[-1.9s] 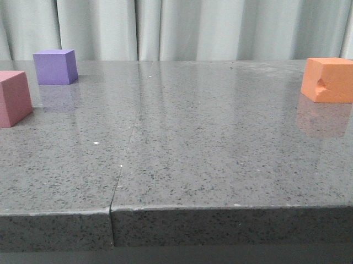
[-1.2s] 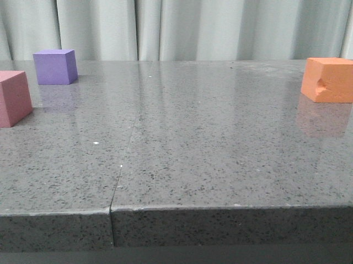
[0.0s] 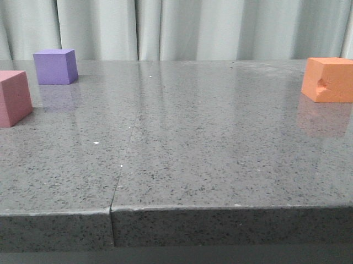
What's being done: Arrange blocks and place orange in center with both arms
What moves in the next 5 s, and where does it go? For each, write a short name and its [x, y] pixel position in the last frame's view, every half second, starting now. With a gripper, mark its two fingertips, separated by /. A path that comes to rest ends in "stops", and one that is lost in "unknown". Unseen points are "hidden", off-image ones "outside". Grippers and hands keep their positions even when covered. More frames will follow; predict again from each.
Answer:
orange block: [330, 80] [330, 80] [330, 80] [330, 80] [330, 80] [330, 80] [329, 79] [311, 61] [238, 61] [190, 67] [180, 75]
robot's right gripper: outside outside outside outside [322, 45]/outside [313, 78]/outside [316, 77]/[348, 81] [298, 62]/[329, 65] [228, 54]/[258, 59] [167, 59]/[195, 67] [166, 70]/[195, 78]

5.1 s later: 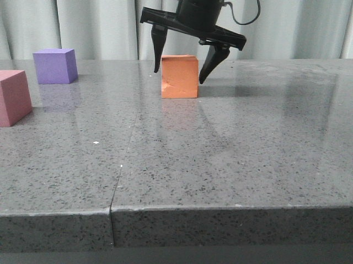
robot's right gripper: [163, 68]/[197, 78] [159, 59]/[197, 71] [170, 9]/[194, 19] outside outside outside outside outside stops

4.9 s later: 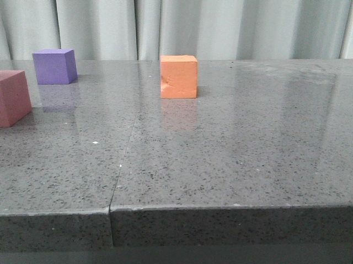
orange block: [179, 76] [179, 76] [179, 76] [179, 76] [179, 76] [179, 76] [179, 76] [179, 76] [173, 71] [144, 47] [86, 27]
robot's left gripper: outside outside outside [141, 6]/[152, 25] [152, 26]/[164, 44] [161, 37]/[174, 54] [166, 40]/[179, 57] [168, 40]/[179, 55] [169, 43]/[177, 53] [132, 9]/[148, 15] outside

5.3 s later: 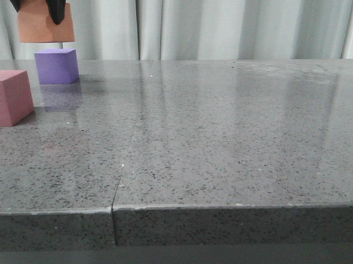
orange block: [46, 21] [42, 39] [39, 56] [37, 69] [36, 74] [36, 77] stops
robot's left gripper: outside [7, 9]/[36, 17] [8, 32]/[35, 37] [10, 34]/[38, 38] [4, 34]/[42, 40] [1, 29]/[42, 35] outside outside outside outside outside

